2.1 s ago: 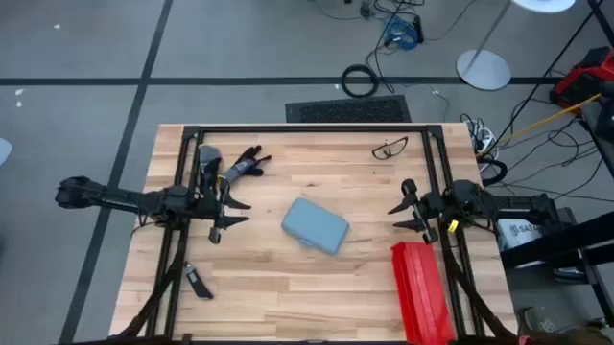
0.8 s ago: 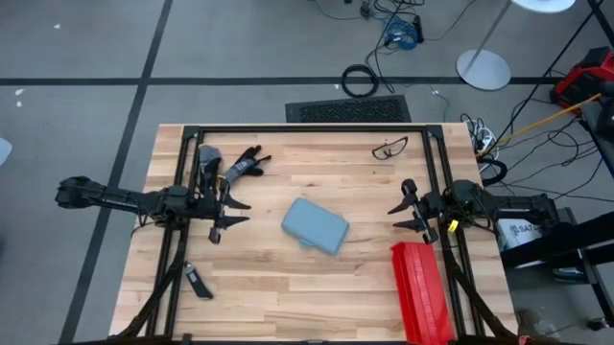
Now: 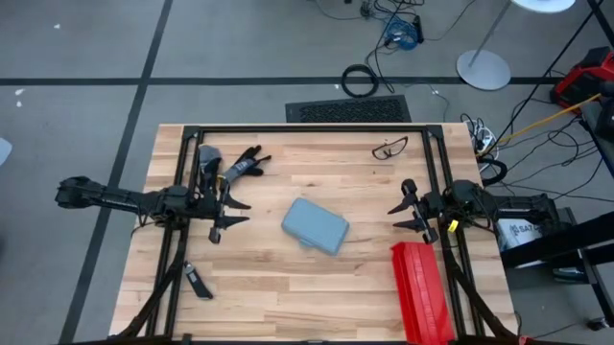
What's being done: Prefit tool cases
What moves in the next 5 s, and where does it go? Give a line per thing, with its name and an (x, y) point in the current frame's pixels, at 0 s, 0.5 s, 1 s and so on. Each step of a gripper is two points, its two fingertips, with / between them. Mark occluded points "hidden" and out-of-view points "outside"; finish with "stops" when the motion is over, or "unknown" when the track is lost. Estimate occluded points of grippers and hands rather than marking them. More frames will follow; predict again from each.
robot's left gripper: (253, 209)/(251, 219) (253, 209)/(251, 219) (253, 209)/(251, 219) (253, 209)/(251, 219) (253, 209)/(251, 219) (253, 209)/(251, 219) (253, 209)/(251, 219) (241, 197)/(240, 208) (239, 196)/(237, 206) (250, 186)/(250, 195) (286, 185)/(288, 195)
robot's right gripper: (392, 224)/(388, 213) (392, 224)/(388, 213) (392, 224)/(388, 213) (392, 224)/(388, 213) (392, 224)/(388, 213) (392, 224)/(388, 213) (392, 224)/(388, 213) (392, 221)/(388, 210) (408, 221)/(400, 211) (400, 204)/(396, 194) (400, 194)/(397, 183)

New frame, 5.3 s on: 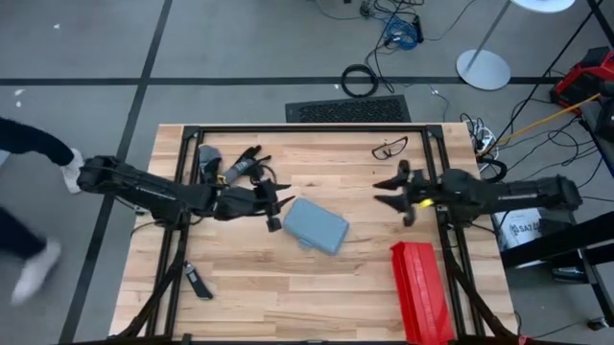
blue-gray tool case: (315, 226) (315, 226) (315, 226) (316, 224) (318, 220) (313, 218) (308, 227) (312, 210) (309, 215) (306, 221) (308, 222)
pink-handled pliers: hidden hidden hidden hidden hidden hidden (296, 231) (301, 214) (298, 219) (295, 226) (296, 228)
robot's left gripper: (292, 186)/(295, 196) (267, 200)/(269, 209) (260, 202)/(263, 211) (244, 190)/(249, 198) (238, 186)/(244, 193) (239, 186)/(244, 193) (246, 190)/(252, 197) (256, 201)/(261, 209) (265, 207)/(270, 215) (269, 216)/(273, 226) (266, 210)/(270, 219)
robot's right gripper: (370, 198)/(369, 188) (328, 231)/(327, 219) (310, 245)/(308, 234) (308, 249)/(305, 240) (306, 240)/(304, 232) (304, 234)/(304, 233) (307, 227)/(307, 227) (312, 215)/(312, 215) (318, 195)/(318, 195) (327, 188)/(327, 188) (328, 186)/(330, 178)

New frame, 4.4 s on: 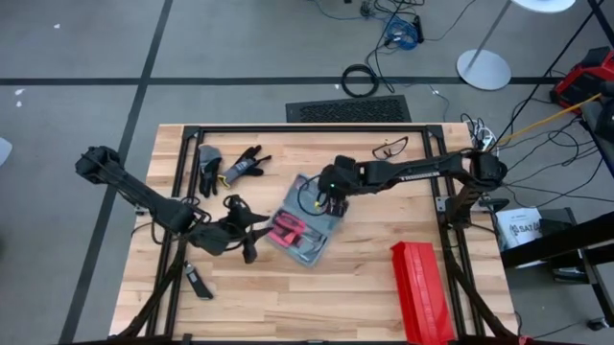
pink-handled pliers: (295, 225) (296, 228) (296, 228) (296, 228) (301, 230) (313, 227) (321, 224) stops
pink tape measure: hidden hidden (335, 209) (335, 209) (335, 206) (326, 194) (317, 185) (317, 185) (317, 185) (312, 185) (296, 193)
robot's left gripper: (271, 218)/(274, 228) (267, 211)/(270, 221) (259, 200)/(264, 208) (253, 207)/(258, 215) (270, 218)/(274, 225) (293, 230)/(296, 237) (293, 210)/(298, 218) (289, 179)/(293, 187) (282, 168)/(286, 176) (283, 179)/(287, 186) (276, 197)/(281, 203)
robot's right gripper: (327, 188)/(327, 188) (327, 187)/(329, 180) (346, 198)/(347, 191) (348, 231)/(348, 231) (342, 234)/(342, 234) (339, 199)/(339, 199) (338, 206)/(338, 206) (344, 234)/(344, 234) (354, 236)/(354, 236) (353, 226)/(353, 226) (353, 210)/(353, 210)

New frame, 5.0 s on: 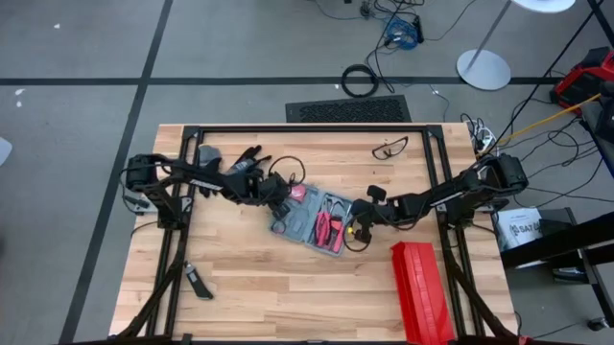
pink-handled pliers: (323, 224) (327, 224) (330, 223) (330, 223) (330, 223) (333, 221) (356, 207) (369, 199) hidden hidden hidden
pink tape measure: (296, 193) (293, 200) (290, 207) stops
robot's left gripper: (276, 197)/(281, 203) (275, 211)/(280, 217) (264, 206)/(270, 212) (272, 191)/(277, 199) (272, 192)/(277, 200) (272, 192)/(277, 200) (272, 192)/(277, 200) (272, 192)/(277, 200) (276, 197)/(280, 206) (278, 187)/(279, 195) (281, 190)/(282, 198)
robot's right gripper: (353, 210)/(353, 210) (353, 202)/(353, 202) (347, 208)/(348, 206) (333, 221)/(335, 212) (330, 224)/(332, 215) (330, 219)/(330, 217) (369, 193)/(370, 191) (366, 196)/(370, 191) (348, 199)/(352, 192) stops

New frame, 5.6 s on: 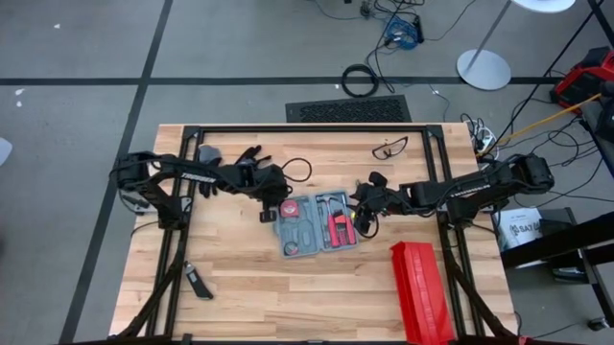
pink tape measure: (289, 208) (292, 200) (288, 198) (292, 200) (301, 198) (303, 197) (301, 203) (296, 202) (292, 195) hidden hidden
robot's left gripper: (282, 200)/(282, 202) (284, 193)/(284, 193) (283, 190)/(283, 190) (303, 196)/(303, 196) (307, 192)/(307, 192) (306, 196)/(306, 196) (306, 196)/(306, 196) (304, 194)/(304, 194) (284, 198)/(284, 198) (266, 233)/(266, 233) (264, 229)/(266, 237)
robot's right gripper: (346, 204)/(349, 197) (346, 204)/(350, 196) (346, 204)/(350, 196) (346, 203)/(349, 195) (347, 203)/(350, 195) (326, 210)/(328, 204) (309, 217)/(309, 216) (306, 225)/(306, 225) (315, 229)/(315, 229) (333, 223)/(333, 223) (339, 225)/(340, 221)

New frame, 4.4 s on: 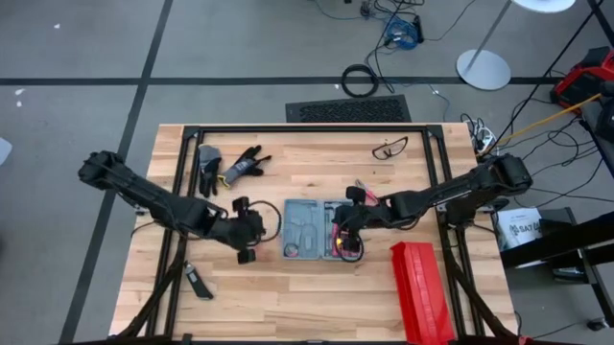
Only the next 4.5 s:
robot's left gripper: (266, 232)/(266, 232) (265, 230)/(266, 236) (276, 216)/(278, 224) (284, 203)/(286, 212) (284, 205)/(286, 213) (287, 208)/(289, 217) (300, 213)/(303, 221) (322, 222)/(323, 230) (326, 223)/(328, 231) (328, 223)/(330, 231)
robot's right gripper: (333, 222)/(333, 222) (338, 226)/(338, 223) (349, 224)/(350, 218) (341, 234)/(343, 222) (339, 233)/(342, 221) (337, 221)/(337, 221) (345, 224)/(346, 218) (349, 224)/(353, 214) (337, 232)/(340, 224) (333, 233)/(335, 225)

